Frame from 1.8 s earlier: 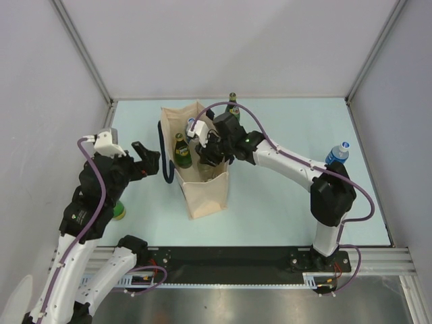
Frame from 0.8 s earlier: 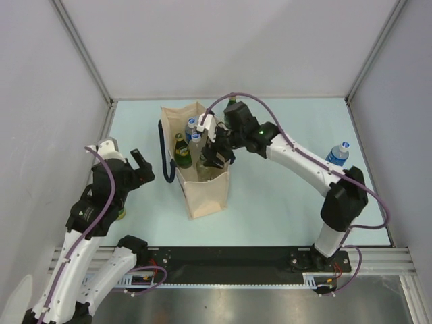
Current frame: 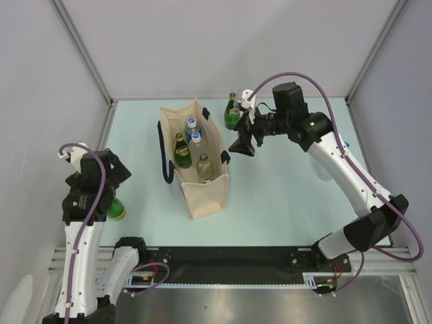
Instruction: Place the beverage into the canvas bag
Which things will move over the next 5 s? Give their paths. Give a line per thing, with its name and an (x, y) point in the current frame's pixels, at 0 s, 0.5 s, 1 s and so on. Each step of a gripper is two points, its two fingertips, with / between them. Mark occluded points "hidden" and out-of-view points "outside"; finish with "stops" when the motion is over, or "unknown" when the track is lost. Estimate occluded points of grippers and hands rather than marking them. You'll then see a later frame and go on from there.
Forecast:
green glass bottle: (112, 206) (112, 206) (113, 204) (117, 200) (130, 190) (129, 167) (144, 145) (171, 142) (182, 150) (183, 159) (183, 163)
robot's left gripper: (96, 188)/(119, 170) (94, 202)/(110, 183) (98, 196)/(108, 185) (102, 192)/(107, 187) (118, 181)/(124, 177) (114, 151)/(122, 149) (121, 115)/(129, 115) (165, 109)/(172, 110) (179, 124)/(186, 126) (178, 138)/(185, 140) (177, 146)/(184, 148)
robot's right gripper: (229, 150)/(233, 130) (240, 149)/(245, 131) (247, 149)/(253, 132) (250, 150)/(256, 132) (250, 150)/(256, 132) (250, 151)/(256, 133) (250, 150)/(257, 133) (251, 156)/(256, 138) (241, 188)/(232, 163) (214, 189)/(208, 175) (208, 191)/(208, 191)

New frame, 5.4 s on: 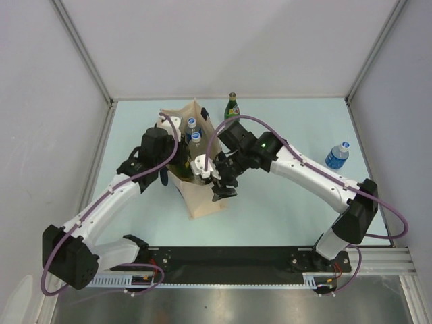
blue-label water bottle: (333, 162) (333, 162) (333, 162) (333, 162) (333, 162) (333, 162) (334, 162) (335, 161) (335, 160) (317, 153) (283, 138)
robot's left gripper: (180, 149)/(186, 151) (183, 155)/(189, 157) (171, 141)/(188, 144) (149, 137)/(174, 139) (145, 151)/(169, 151) (145, 154)/(169, 154) (146, 155)/(169, 155) (146, 156)/(169, 155) (148, 158)/(170, 155) (154, 165)/(174, 161) (164, 176)/(183, 168)
robot's right gripper: (213, 200)/(206, 184) (233, 149)/(234, 129) (275, 120)/(288, 109) (323, 119)/(342, 116) (333, 142)/(352, 141) (333, 150)/(349, 150) (335, 151)/(347, 152) (337, 148)/(347, 148) (338, 146)/(347, 145) (330, 147)/(337, 146) (286, 124)/(292, 118)

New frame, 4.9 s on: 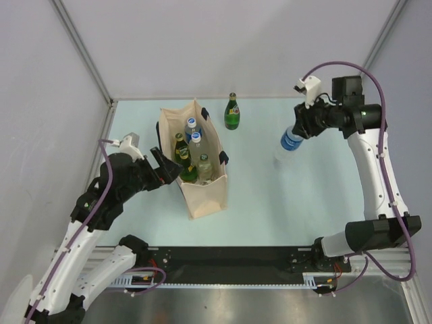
blue-label water bottle: (290, 144) (248, 133) (210, 145) (193, 160) (189, 173) (192, 182) stops
robot's left gripper: (163, 175)/(182, 167) (174, 179)/(181, 176) (183, 178)/(183, 178) (181, 180)/(181, 180) (179, 182)/(179, 182) (179, 182)/(179, 182) (174, 178)/(182, 176) (162, 174)/(180, 171) (152, 174)/(171, 169) stops
robot's right gripper: (294, 130)/(300, 125) (256, 96)/(262, 88) (205, 134)/(207, 123) (185, 148)/(186, 139) (179, 164)/(180, 156) (189, 179)/(189, 172) (181, 165)/(181, 147) (206, 109)/(214, 90) (223, 96)/(241, 89) (227, 100)/(244, 96) (227, 101)/(237, 97)

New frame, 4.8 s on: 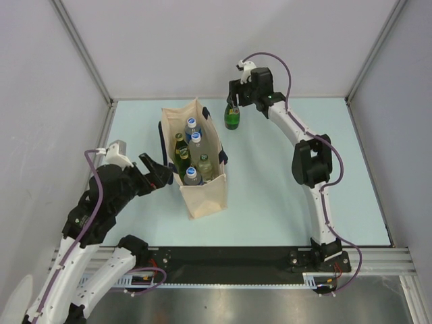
green glass bottle: (232, 114) (230, 115) (232, 124) (226, 124) (209, 144) (205, 157) (206, 165) (207, 174) (212, 181) (211, 186) (209, 187)
robot's left gripper: (151, 176)/(171, 169) (154, 175)/(173, 168) (159, 170)/(179, 170) (166, 171)/(184, 174) (169, 178)/(185, 180) (174, 184)/(188, 185) (175, 183)/(189, 184) (175, 182)/(189, 183) (170, 181)/(184, 181) (165, 179)/(181, 179) (164, 177)/(180, 177)
robot's right gripper: (228, 101)/(240, 97) (227, 100)/(231, 98) (234, 106)/(239, 103) (232, 98)/(235, 92) (202, 130)/(202, 122) (195, 144)/(196, 137) (200, 166)/(200, 160) (202, 177)/(201, 171) (207, 189)/(205, 183) (211, 189)/(204, 172) (215, 158)/(219, 138)

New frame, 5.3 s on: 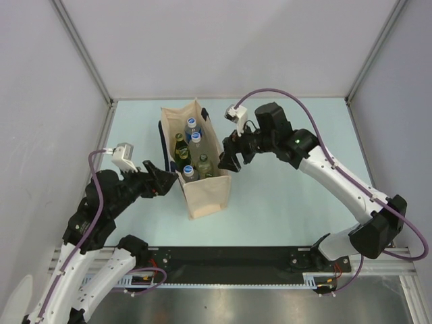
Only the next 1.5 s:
robot's left gripper: (160, 175)/(177, 174) (156, 174)/(173, 172) (136, 162)/(157, 159) (102, 166)/(127, 157)
robot's right gripper: (218, 165)/(229, 152) (217, 157)/(217, 157) (252, 122)/(271, 107) (327, 98)/(357, 102)

